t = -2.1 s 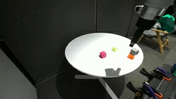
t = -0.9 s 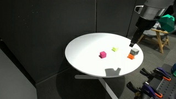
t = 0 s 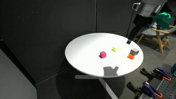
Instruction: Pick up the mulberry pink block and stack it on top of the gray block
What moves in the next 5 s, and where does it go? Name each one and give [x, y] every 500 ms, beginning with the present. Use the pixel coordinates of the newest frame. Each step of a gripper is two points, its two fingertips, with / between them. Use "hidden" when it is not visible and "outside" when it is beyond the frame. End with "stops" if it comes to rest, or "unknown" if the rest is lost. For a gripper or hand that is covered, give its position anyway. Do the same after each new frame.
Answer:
gripper: [133, 38]/[128, 44] [130, 34]/[124, 38] [126, 35]/[120, 38] [122, 36]/[115, 39] [118, 37]/[111, 39] [117, 39]/[109, 41] [116, 41]/[109, 43] [114, 43]/[107, 44] [113, 44]/[106, 46] [112, 47]/[105, 48] [112, 48]/[105, 49]

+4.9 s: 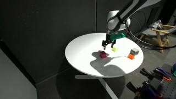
mulberry pink block: [103, 55] [103, 55] [103, 55] [103, 55] [103, 55] [103, 55] [103, 55] [104, 54] [104, 54] [105, 52] [105, 48]
gripper: [112, 48]/[105, 49] [112, 48]/[105, 49] [111, 48]/[104, 50] [110, 49]/[104, 51] [109, 51]/[102, 53] [107, 51]/[101, 53] [107, 51]/[101, 53] [106, 52]/[102, 54] [106, 52]/[102, 54] [107, 50]/[103, 51] [107, 46]/[103, 47]

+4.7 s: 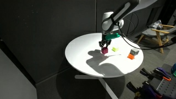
mulberry pink block: [105, 50] [106, 47] [111, 45] [116, 42] [122, 41] [127, 40] [131, 40] [132, 40] [132, 40] [133, 40] [135, 40]
gripper: [107, 48]/[103, 49] [108, 45]/[104, 46] [113, 43]/[109, 44] [119, 41]/[115, 41] [124, 39]/[119, 39] [130, 39]/[125, 39] [135, 39]/[129, 39] [135, 39]/[130, 39] [135, 39]/[130, 39] [135, 39]/[130, 39] [138, 39]/[133, 39]

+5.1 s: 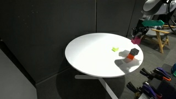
mulberry pink block: [136, 40] [138, 42] [139, 44] [139, 45] [139, 47] stops
gripper: [139, 39]/[134, 39] [141, 41]/[136, 41] [141, 43]/[136, 43] [142, 44]/[136, 45] [142, 46]/[137, 46] [141, 46]/[136, 46] [142, 46]/[135, 46] [143, 45]/[134, 46] [143, 45]/[134, 45] [140, 41]/[131, 42] [135, 39]/[127, 40]

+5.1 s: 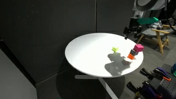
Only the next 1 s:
gripper: [135, 38]/[126, 39] [134, 34]/[126, 35] [137, 32]/[129, 33]

